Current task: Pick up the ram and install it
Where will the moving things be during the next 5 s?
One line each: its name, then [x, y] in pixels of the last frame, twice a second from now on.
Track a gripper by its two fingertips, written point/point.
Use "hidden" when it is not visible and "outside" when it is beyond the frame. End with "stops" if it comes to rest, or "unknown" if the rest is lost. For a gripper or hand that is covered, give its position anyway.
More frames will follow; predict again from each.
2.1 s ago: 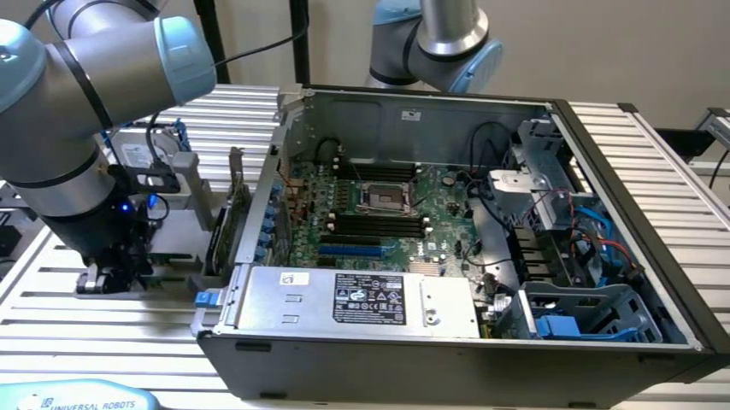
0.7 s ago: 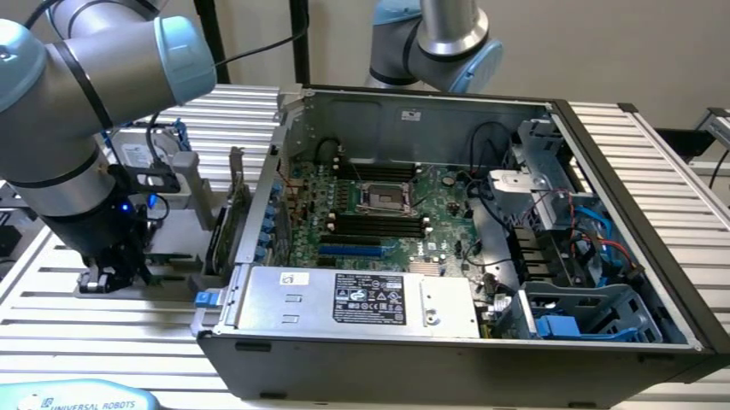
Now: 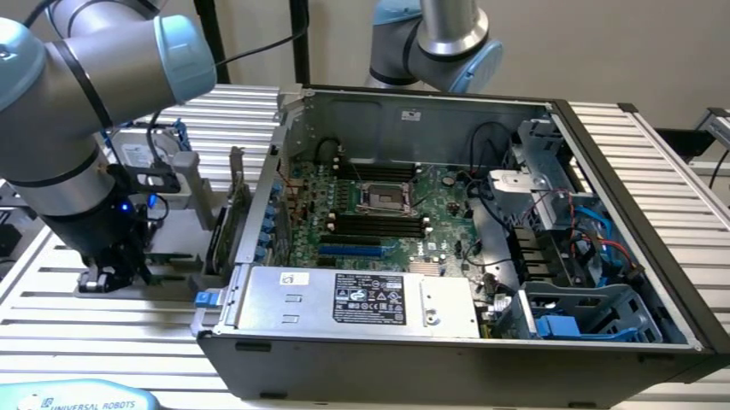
green RAM stick: [140, 280] [139, 279] [137, 276] [134, 273] [130, 267] [125, 260] [120, 249] [119, 238] [123, 226] [133, 212] [147, 201]
gripper: [142, 280]/[141, 282] [142, 279]/[140, 281] [140, 276]/[139, 279] [139, 273]/[138, 275] [136, 268]/[134, 270] [130, 259]/[129, 262] [123, 248]/[122, 251] [120, 237]/[118, 239] [126, 224]/[125, 227] [136, 210]/[135, 213] [147, 196]/[146, 199]

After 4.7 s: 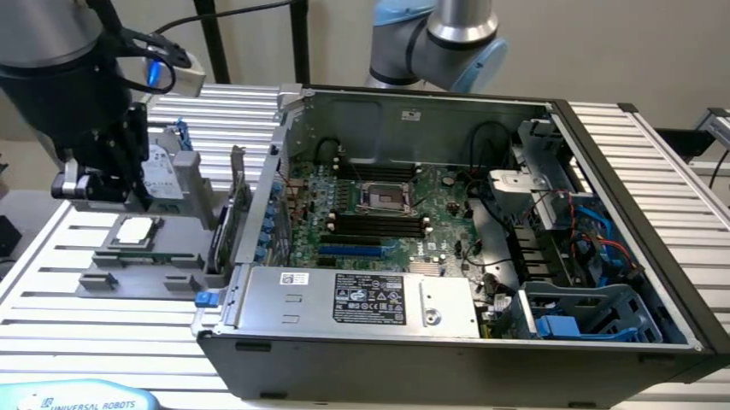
green RAM stick: [137, 206] [153, 198] [170, 190] [187, 181] [203, 173] [224, 170] [246, 170] [269, 170] [293, 170] [315, 170] [337, 171]
gripper: [140, 205]/[139, 207] [152, 190]/[150, 192] [167, 175]/[166, 178] [187, 169]/[186, 171] [209, 168]/[209, 171] [233, 168]/[232, 171] [256, 169]/[256, 171] [279, 169]/[279, 171] [302, 168]/[302, 171] [325, 169]/[325, 171] [347, 170]/[347, 172]

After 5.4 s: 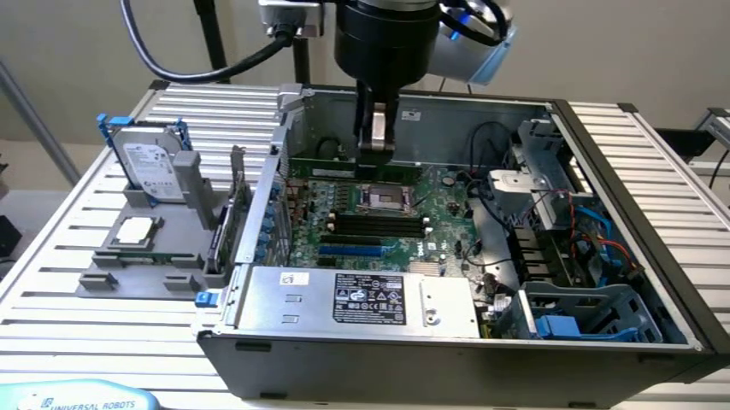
green RAM stick: [354, 172] [366, 170] [374, 167] [377, 161] [376, 155] stops
gripper: [364, 171]/[364, 173] [376, 169]/[376, 171] [382, 165]/[383, 168] [384, 160]/[384, 163] [383, 154]/[383, 156] stops

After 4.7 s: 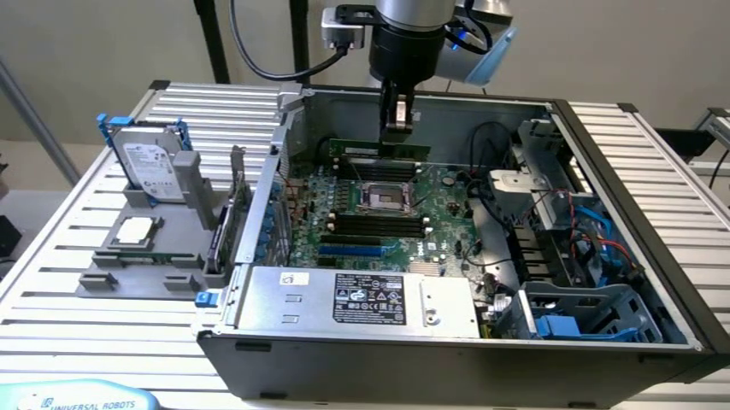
green RAM stick: [380, 150] [380, 154] [382, 160] [382, 167] [383, 173] [383, 180] [383, 186] [382, 192] [382, 199] [382, 206] [382, 212]
gripper: [385, 150]/[385, 152] [385, 153]/[385, 155] [388, 159]/[388, 161] [389, 166]/[389, 168] [389, 174]/[389, 176] [388, 179]/[388, 181] [387, 185]/[388, 187] [387, 191]/[387, 193] [387, 198]/[387, 200] [387, 205]/[387, 207] [387, 210]/[387, 212]

